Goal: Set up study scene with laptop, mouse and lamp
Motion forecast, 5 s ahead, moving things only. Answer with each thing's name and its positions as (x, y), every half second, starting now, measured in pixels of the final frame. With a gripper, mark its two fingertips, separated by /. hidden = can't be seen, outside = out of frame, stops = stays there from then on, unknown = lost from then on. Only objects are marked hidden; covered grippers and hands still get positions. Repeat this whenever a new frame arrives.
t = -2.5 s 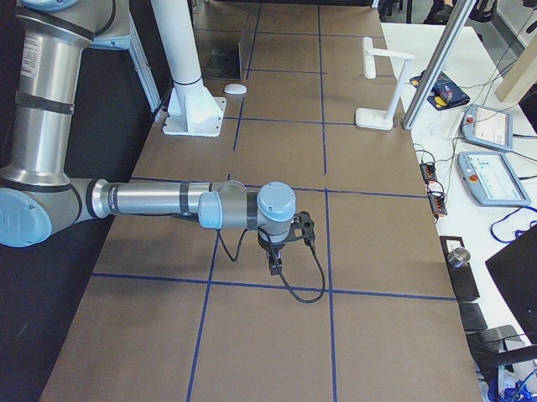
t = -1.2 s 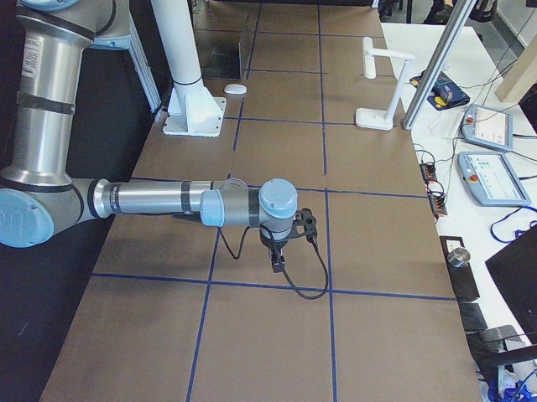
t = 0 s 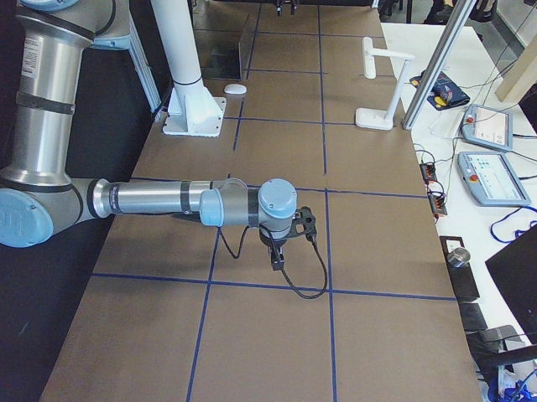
grey laptop: (230, 55) (230, 55) (230, 55) (230, 55) (230, 55) (230, 56) (232, 56) (253, 55) (274, 65) (294, 75) (311, 86)
robot's left gripper: (287, 18)/(275, 19) (269, 21)/(252, 19) (259, 26)/(242, 23) (253, 33)/(237, 29) (249, 36)/(239, 34) (246, 36)/(245, 36) (257, 30)/(256, 30) (269, 26)/(268, 26) (287, 31)/(286, 31) (311, 42)/(310, 42) (327, 53)/(326, 53)

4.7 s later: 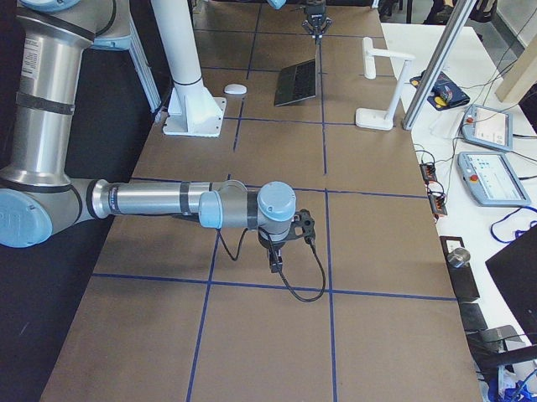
grey laptop: (301, 79) (315, 89) (325, 96) stops
robot's left gripper: (317, 45)/(316, 45) (333, 58)/(332, 58) (344, 68)/(343, 68) (346, 68)/(340, 70) (340, 55)/(326, 59) (318, 34)/(301, 39) (294, 32)/(283, 37) (285, 32)/(279, 39) stops
robot's right gripper: (268, 237)/(273, 265) (268, 237)/(273, 265) (268, 237)/(273, 265) (268, 238)/(273, 266) (268, 237)/(274, 265) (272, 233)/(279, 260) (278, 216)/(283, 242) (265, 187)/(264, 210) (237, 182)/(235, 204) (220, 192)/(216, 213) (216, 201)/(213, 222)

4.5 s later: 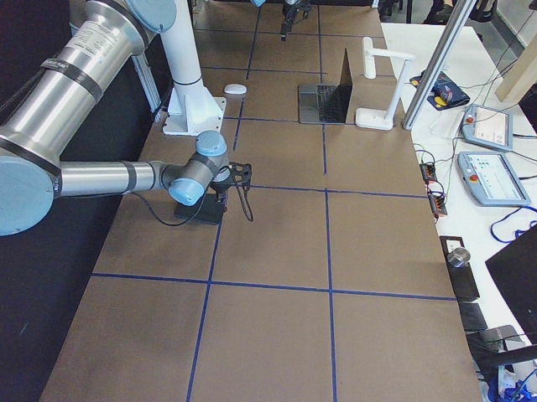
black mouse pad: (199, 208) (199, 208) (199, 208) (200, 204) (201, 200) (202, 196) (221, 182) (247, 167) (286, 147) (305, 142) (323, 137)
robot's right gripper: (220, 192)/(216, 213) (216, 201)/(213, 222) (209, 210)/(206, 231) (207, 211)/(205, 229) (208, 216)/(207, 222) (216, 205)/(215, 206) (237, 186)/(237, 187) (267, 170)/(267, 170) (301, 152)/(301, 152) (327, 143)/(326, 144) (333, 138)/(333, 139)

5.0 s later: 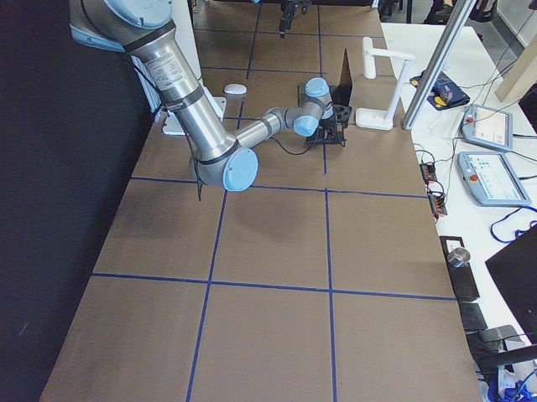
robot's left gripper: (287, 31)/(282, 39) (287, 31)/(282, 40) (286, 37)/(281, 44) (272, 55)/(267, 64) (256, 66)/(251, 76) (241, 75)/(235, 84) (231, 81)/(225, 91) (230, 83)/(225, 93) (231, 83)/(226, 93) (231, 85)/(227, 95) (231, 89)/(228, 96)
robot's right gripper: (333, 138)/(333, 139) (330, 135)/(328, 144) (331, 134)/(329, 150) (330, 149)/(331, 167) (308, 184)/(315, 204) (275, 229)/(286, 253) (265, 238)/(277, 263) stops

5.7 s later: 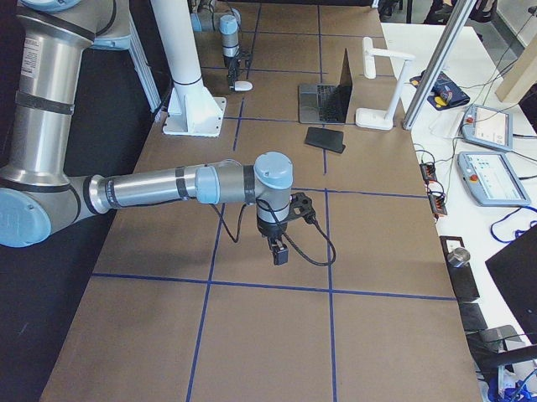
white computer mouse: (241, 85) (261, 98) (282, 111) (302, 124) (315, 129) (329, 135) (328, 137) stops
robot's left gripper: (237, 85)/(234, 92) (248, 86)/(244, 92) (269, 104)/(265, 110) (295, 123)/(293, 131) (316, 131)/(315, 139) (321, 135)/(320, 143) (324, 129)/(323, 140) (321, 118)/(322, 128) (308, 96)/(307, 105) (306, 70)/(301, 78) (314, 41)/(307, 48)
robot's right gripper: (266, 237)/(278, 262) (266, 235)/(277, 260) (265, 234)/(276, 260) (265, 235)/(276, 260) (265, 235)/(276, 260) (265, 235)/(276, 260) (266, 234)/(278, 259) (267, 232)/(277, 258) (265, 237)/(269, 264) (256, 245)/(260, 273) (253, 249)/(258, 277)

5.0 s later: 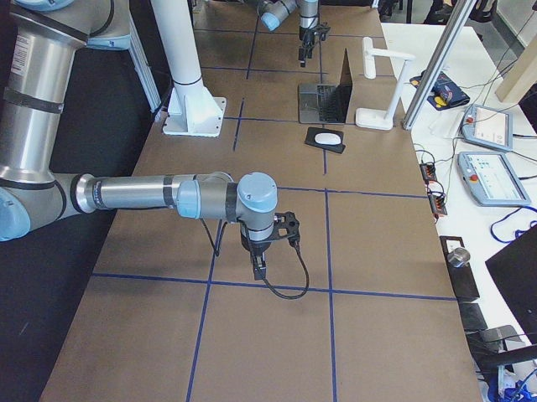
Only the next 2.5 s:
robot's left gripper: (314, 41)/(307, 48) (309, 13)/(303, 20) outside outside outside outside

